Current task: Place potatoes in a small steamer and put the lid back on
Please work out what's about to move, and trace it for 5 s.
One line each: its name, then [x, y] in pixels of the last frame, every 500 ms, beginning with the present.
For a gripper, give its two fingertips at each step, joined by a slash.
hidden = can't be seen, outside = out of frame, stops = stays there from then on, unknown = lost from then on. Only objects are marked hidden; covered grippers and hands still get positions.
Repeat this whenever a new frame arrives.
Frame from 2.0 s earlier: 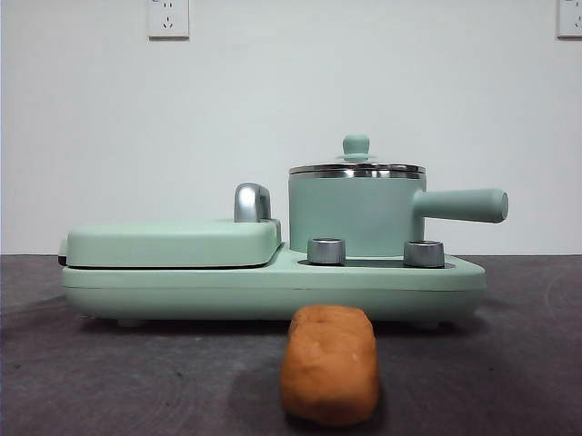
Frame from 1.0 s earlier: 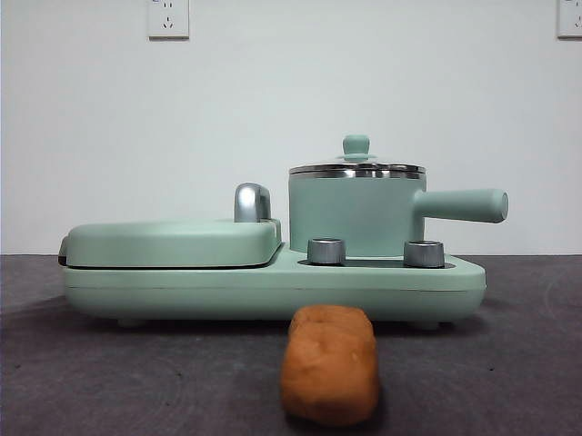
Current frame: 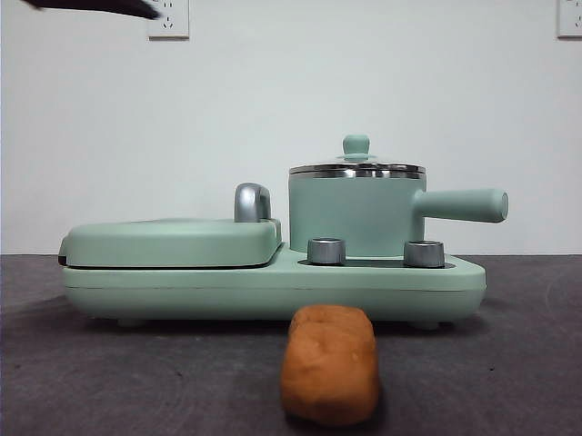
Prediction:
glass lid with green knob: [356, 163] [356, 163] [356, 163] [356, 163] [356, 163] [356, 163] [356, 163] [358, 163] [358, 163] [355, 150] [323, 92]
left gripper: [160, 16]/[207, 0] [267, 39]/[328, 0] [313, 96]/[381, 63] [327, 142]/[392, 120] [333, 147]/[394, 135] [339, 146]/[388, 139] [343, 155]/[386, 151] [351, 154]/[377, 151] [353, 154]/[375, 150] [350, 134]/[372, 130] [318, 72]/[342, 68]

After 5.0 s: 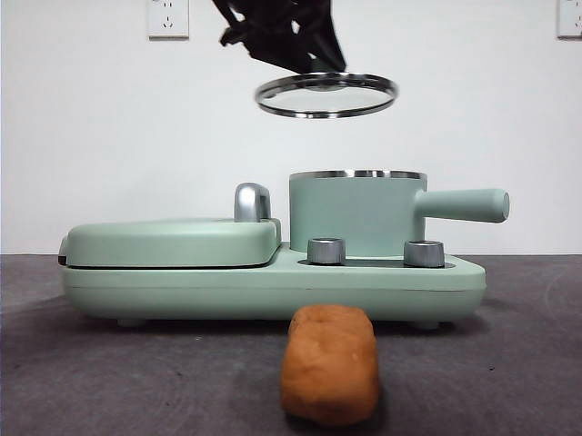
glass lid with green knob: [326, 94] [262, 45] [221, 47] [215, 50] [205, 52] [200, 53] [200, 53] [199, 54] [200, 58] [222, 56] [284, 88]
orange-brown potato: [329, 366] [329, 366] [324, 342] [310, 275] [334, 153] [356, 129] [360, 177] hidden hidden hidden hidden
left gripper: [320, 74]/[345, 70] [258, 23]/[283, 17] [216, 23]/[242, 18] [210, 25]/[236, 20] [200, 28]/[227, 23] [195, 30]/[222, 25] [195, 30]/[222, 25] [195, 31]/[221, 26] [196, 34]/[223, 29] [218, 32]/[244, 26] [279, 67]/[304, 63]
right gripper: outside [357, 78]/[449, 148] [289, 201]/[394, 237] [269, 237]/[356, 245] [301, 154]/[361, 158] [333, 128]/[375, 135] [333, 168]/[379, 177] [330, 132]/[395, 151] [368, 0]/[430, 30] outside outside

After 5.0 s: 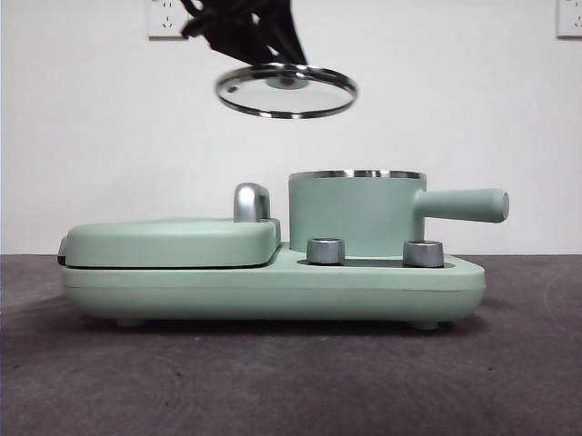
glass lid with green knob: [286, 89] [339, 118] [349, 147] [356, 157] [361, 158] [360, 162] stops
left gripper: [282, 68]/[306, 64] [332, 101]/[356, 96] [343, 133]/[365, 129] [350, 144]/[372, 139] [354, 146]/[376, 141] [353, 152]/[376, 148] [353, 152]/[376, 150] [354, 154]/[377, 150] [356, 151]/[384, 146] [360, 146]/[400, 137] [364, 111]/[413, 90]

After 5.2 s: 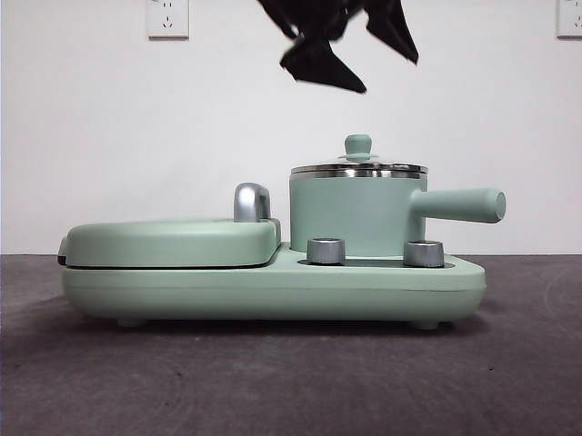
left gripper: [366, 92]/[416, 64] [334, 43]/[388, 3] outside outside outside outside outside outside outside outside outside

